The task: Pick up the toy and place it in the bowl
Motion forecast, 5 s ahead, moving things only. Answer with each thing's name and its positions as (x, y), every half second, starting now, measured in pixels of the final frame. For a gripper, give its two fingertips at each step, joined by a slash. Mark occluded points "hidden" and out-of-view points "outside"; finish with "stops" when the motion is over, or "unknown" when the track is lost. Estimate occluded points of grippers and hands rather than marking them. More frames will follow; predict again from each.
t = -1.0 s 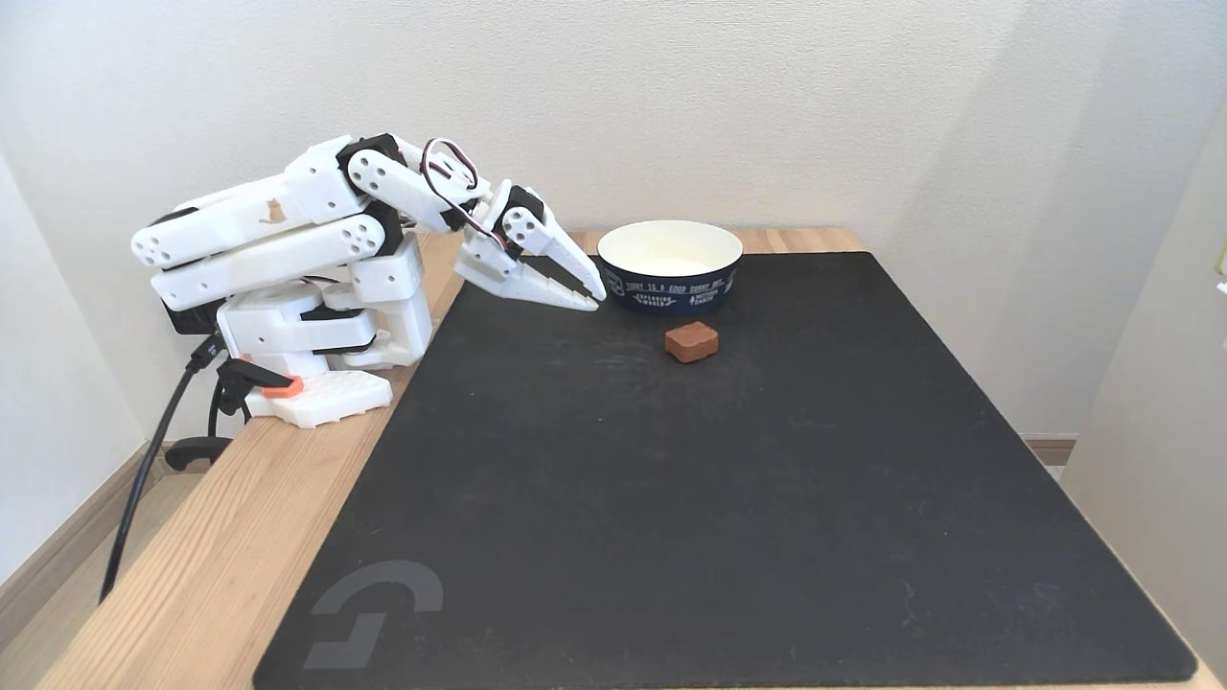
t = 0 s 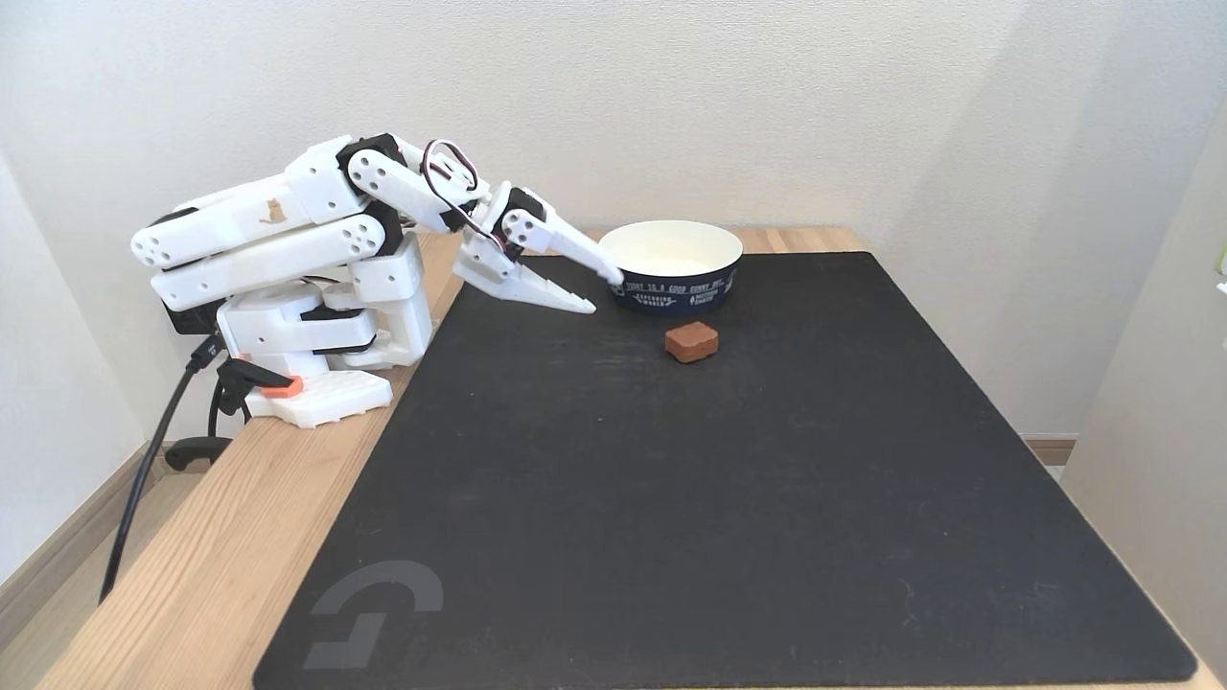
brown toy block: (692, 341) (692, 341) (692, 341) (692, 341) (692, 341) (692, 341) (701, 313) (715, 266) (677, 240) (696, 270) (696, 270)
white robot gripper: (594, 309)/(621, 282) (594, 309)/(633, 263) (581, 330)/(627, 286) (621, 342)/(670, 306) (661, 354)/(712, 326) (672, 357)/(721, 328) (682, 330)/(728, 299) (698, 286)/(740, 251) (656, 247)/(684, 205) (686, 255)/(704, 238) (631, 287)/(647, 271)

